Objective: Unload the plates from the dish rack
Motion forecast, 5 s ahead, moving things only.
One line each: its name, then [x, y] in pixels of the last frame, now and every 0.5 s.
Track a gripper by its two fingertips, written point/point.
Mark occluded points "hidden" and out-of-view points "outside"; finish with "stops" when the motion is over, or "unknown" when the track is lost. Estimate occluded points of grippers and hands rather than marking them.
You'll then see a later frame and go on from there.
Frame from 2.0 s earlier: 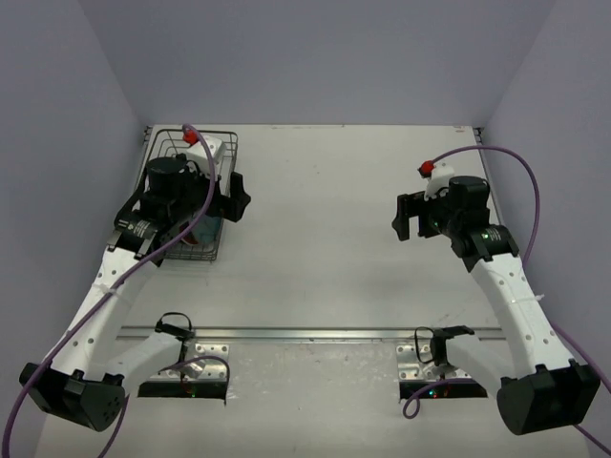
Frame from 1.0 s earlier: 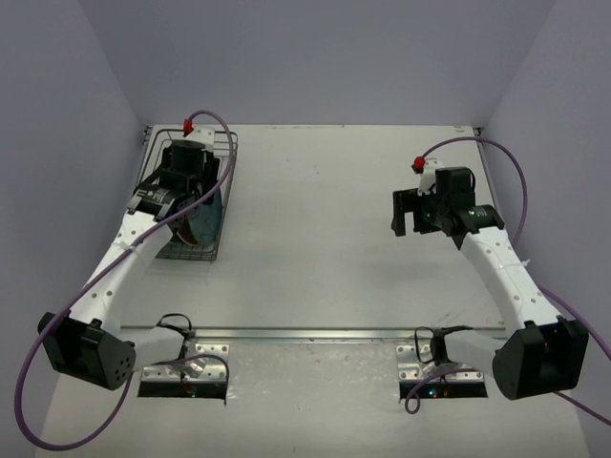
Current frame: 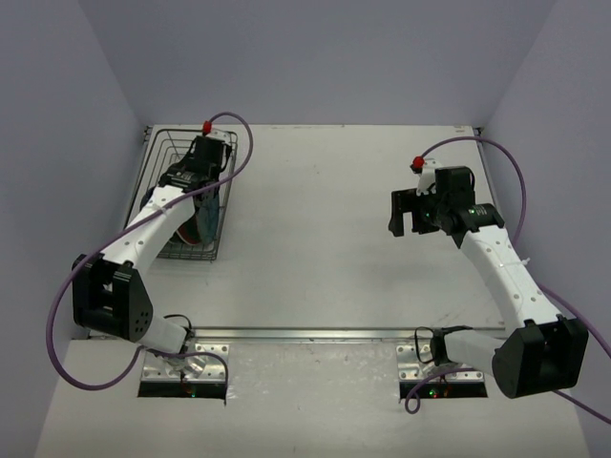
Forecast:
dark teal plate: [207, 209] [197, 183] [241, 172] [284, 219] [291, 221] [377, 174] [395, 168] stops
robot's left gripper: [191, 184]/[191, 184] [182, 161]/[182, 161] [227, 153]/[227, 154] [268, 192]/[268, 193] [262, 187]/[279, 202] [229, 163]/[260, 173] [210, 163]/[245, 172] [202, 164]/[237, 170] [170, 157]/[208, 159] [163, 175]/[192, 181] [170, 183]/[195, 190]
robot's right gripper: [390, 226]/[421, 221] [387, 225]/[418, 220] [363, 215]/[385, 209] [320, 224]/[330, 217] [319, 224]/[319, 224] [391, 190]/[391, 190] [412, 181]/[412, 182] [412, 174]/[415, 186] [434, 166]/[450, 183] [403, 189]/[433, 193] [402, 187]/[433, 188]

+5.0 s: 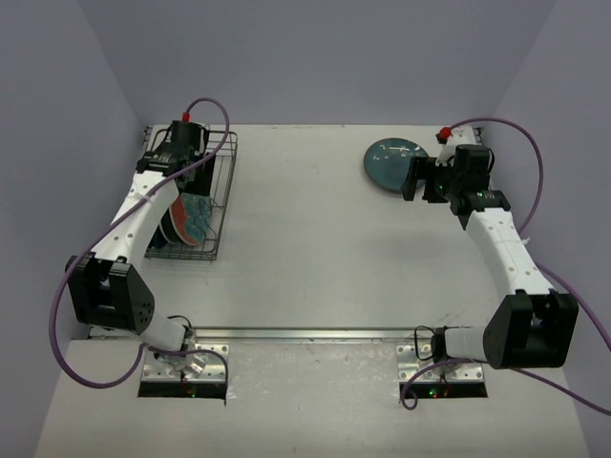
red plate with teal flower: [191, 210] [191, 209] [192, 206] [191, 201] [197, 167] [255, 202] [288, 201] [342, 175] [394, 159] [394, 160] [403, 165]
robot's left gripper: [170, 182]/[195, 189] [173, 187]/[189, 191] [179, 188]/[179, 188] [172, 181]/[172, 181] [175, 146]/[175, 146] [237, 185]/[237, 185] [243, 189]/[245, 189] [211, 169]/[242, 174] [203, 165]/[236, 170] stops
robot's right gripper: [402, 187]/[433, 188] [400, 190]/[431, 190] [396, 191]/[426, 191] [386, 188]/[414, 188] [368, 184]/[391, 184] [300, 202]/[316, 201] [293, 213]/[293, 213] [383, 179]/[384, 181] [402, 169]/[403, 170] [404, 167]/[406, 174] [414, 164]/[425, 180]

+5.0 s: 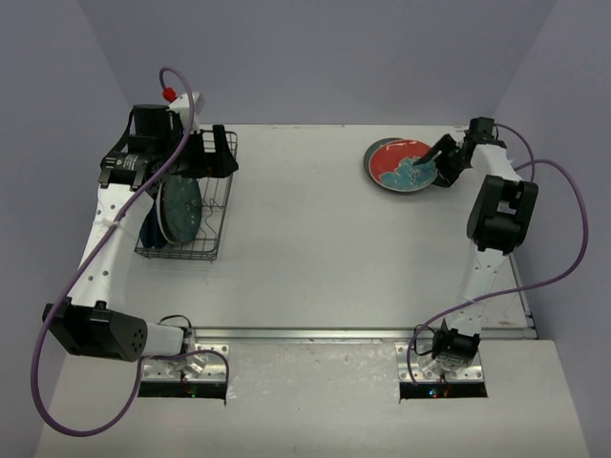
robot's left gripper: [203, 162]/[236, 166] [201, 163]/[234, 167] [197, 164]/[231, 168] [192, 165]/[227, 169] [169, 162]/[208, 167] [158, 167]/[183, 173] [164, 184]/[186, 190] [165, 187]/[188, 193] [162, 188]/[187, 194] [171, 191]/[188, 195] [180, 201]/[186, 202]
robot's right gripper: [414, 164]/[425, 180] [409, 166]/[429, 181] [404, 169]/[429, 182] [400, 169]/[425, 181] [409, 177]/[437, 182] [409, 150]/[441, 151] [394, 189]/[422, 190] [392, 187]/[419, 189] stops

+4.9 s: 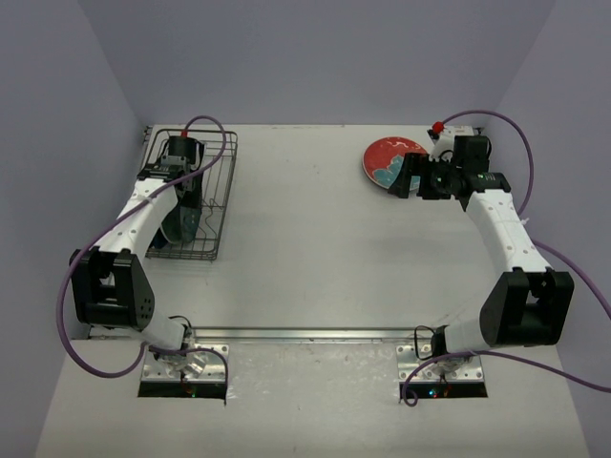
dark teal plate with white blossoms: [189, 206] [188, 204] [185, 183] [238, 182] [275, 212] [295, 209] [356, 174] [395, 164] [404, 162] stops
robot's left gripper: [180, 201]/[188, 203] [179, 201]/[180, 201] [175, 182]/[176, 182] [215, 171]/[217, 171] [262, 214]/[262, 215] [256, 204]/[270, 216] [218, 176]/[247, 185] [210, 173]/[242, 180] stops
robot's right gripper: [390, 190]/[417, 191] [388, 190]/[414, 192] [386, 188]/[411, 190] [367, 181]/[387, 182] [314, 214]/[323, 205] [308, 216]/[308, 215] [383, 176]/[383, 177] [414, 172]/[414, 173] [412, 166]/[424, 178] [412, 168]/[436, 182] [408, 172]/[432, 185]

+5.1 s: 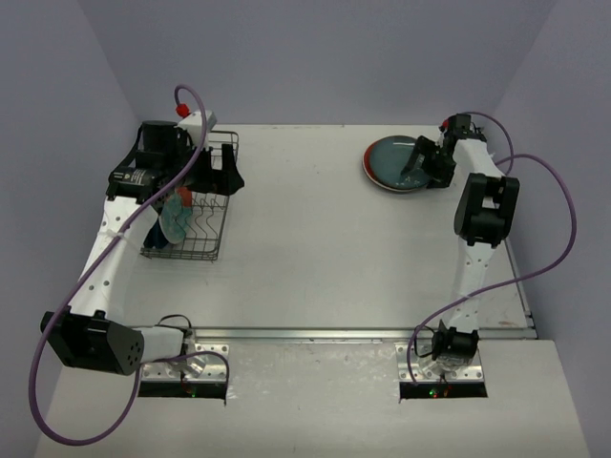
red plate with teal flower: [176, 209] [176, 209] [176, 209] [176, 209] [179, 205] [179, 206] [179, 204] [179, 204] [181, 202] [190, 183] [242, 195]
robot's left gripper: [210, 174]/[241, 183] [205, 174]/[238, 182] [162, 169]/[198, 173] [154, 187]/[181, 190] [168, 192]/[171, 193] [165, 187]/[173, 189] [162, 181]/[172, 183] [165, 185]/[173, 187] [166, 189]/[166, 189] [166, 166]/[167, 166] [210, 162]/[211, 162]
robot's right gripper: [403, 173]/[426, 185] [396, 176]/[419, 187] [406, 172]/[433, 180] [409, 178]/[438, 183] [404, 185]/[432, 190] [403, 184]/[430, 190] [402, 184]/[430, 190] [402, 184]/[429, 190] [402, 184]/[428, 190] [400, 185]/[426, 192] [377, 181]/[396, 186]

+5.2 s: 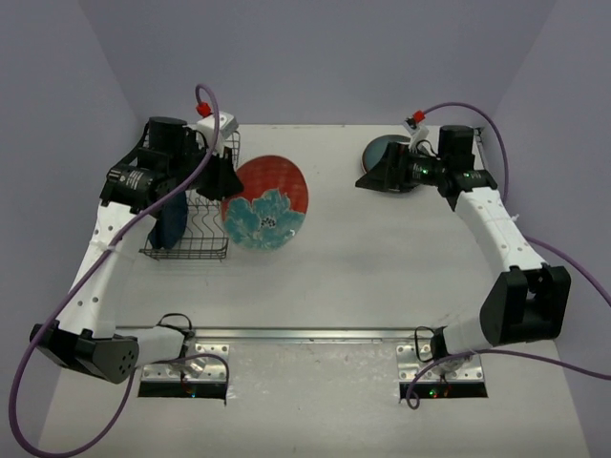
red plate with teal flower: [264, 203] [278, 210] [318, 192] [365, 168] [397, 153] [401, 156] [402, 157] [398, 158] stops
robot's left gripper: [239, 184]/[239, 184] [252, 191]/[252, 191] [237, 179]/[259, 188] [212, 167]/[243, 173] [210, 167]/[241, 173] [210, 167]/[241, 173] [198, 167]/[231, 171] [186, 167]/[223, 170] [169, 195]/[191, 198] [160, 199]/[173, 202] [156, 196]/[168, 199]
robot's right gripper: [356, 184]/[372, 184] [311, 214]/[318, 209] [316, 213]/[317, 213] [398, 173]/[399, 174] [407, 168]/[407, 169] [410, 160]/[421, 175] [407, 171]/[434, 177] [401, 175]/[428, 179] [398, 182]/[427, 184] [398, 191]/[427, 194] [396, 192]/[424, 196]

